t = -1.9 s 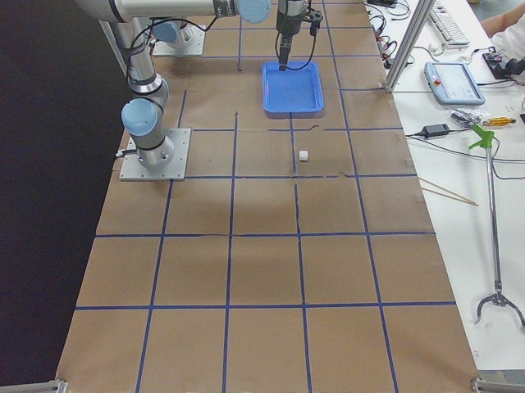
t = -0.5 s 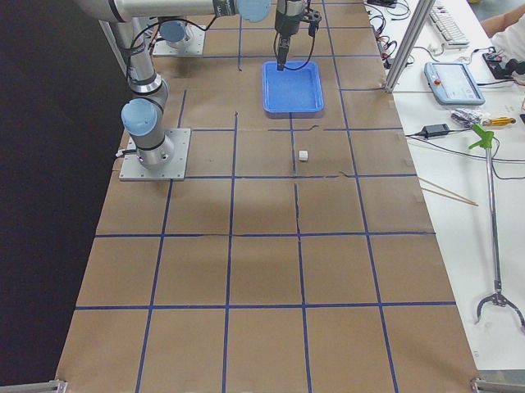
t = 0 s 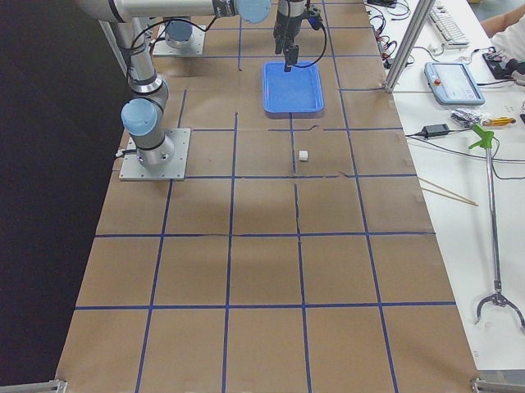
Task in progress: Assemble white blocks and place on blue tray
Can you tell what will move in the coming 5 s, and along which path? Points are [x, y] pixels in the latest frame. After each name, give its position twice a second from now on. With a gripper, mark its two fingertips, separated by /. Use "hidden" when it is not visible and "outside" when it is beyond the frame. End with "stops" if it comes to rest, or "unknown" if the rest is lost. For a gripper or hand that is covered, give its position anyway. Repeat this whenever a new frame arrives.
white block: hidden hidden hidden hidden hidden [302, 42] [296, 58] [289, 73] [286, 83] stops
robot's left gripper: [288, 3]/[291, 12] [289, 21]/[292, 30] [292, 25]/[295, 33] [294, 29]/[294, 33] [299, 29]/[298, 33] [305, 45]/[300, 48] [298, 66]/[291, 68] [290, 80]/[283, 80] [290, 84]/[283, 85] [293, 86]/[280, 86] [298, 77]/[280, 78]
robot's right gripper: [279, 55]/[287, 71] [282, 74]/[303, 86] [300, 102]/[327, 104] [305, 113]/[331, 114] [293, 132]/[316, 134] [288, 147]/[309, 146] [290, 153]/[312, 152] [290, 152]/[312, 152] [290, 153]/[310, 153] [291, 154]/[308, 154] [296, 154]/[304, 154]

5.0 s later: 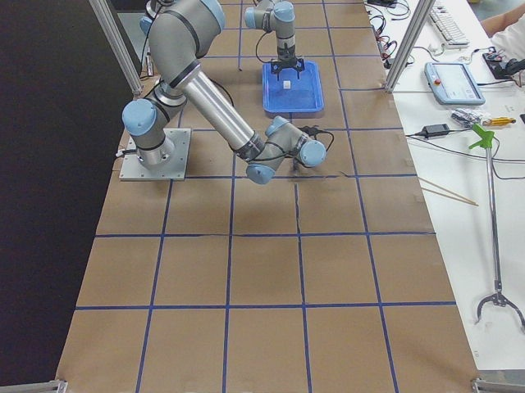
robot's left gripper: [298, 77]/[280, 79] [300, 54]/[281, 56] [288, 30]/[267, 31] [286, 7]/[266, 12] outside outside outside outside outside stops
robot's right gripper: [295, 154]/[304, 154] [298, 151]/[307, 151] [302, 133]/[311, 133] [301, 106]/[310, 106] [298, 90]/[306, 90] [294, 87]/[302, 87] [290, 89]/[297, 89] [287, 90]/[294, 90] stops

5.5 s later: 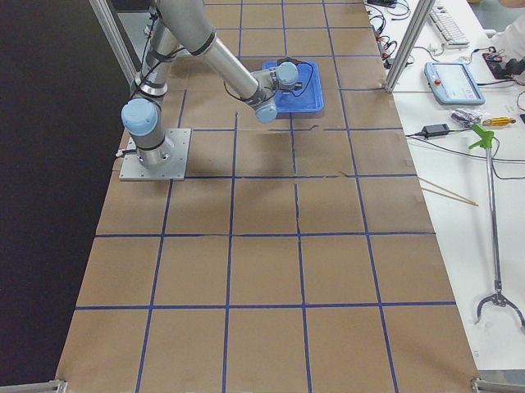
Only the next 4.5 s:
robot's right gripper: [283, 89]/[290, 90] [283, 89]/[290, 89] [282, 89]/[289, 89] [281, 88]/[291, 89] [280, 88]/[292, 88] [282, 77]/[301, 81] [286, 67]/[303, 77] [288, 59]/[299, 76] [278, 50]/[281, 68] [272, 43]/[270, 60]

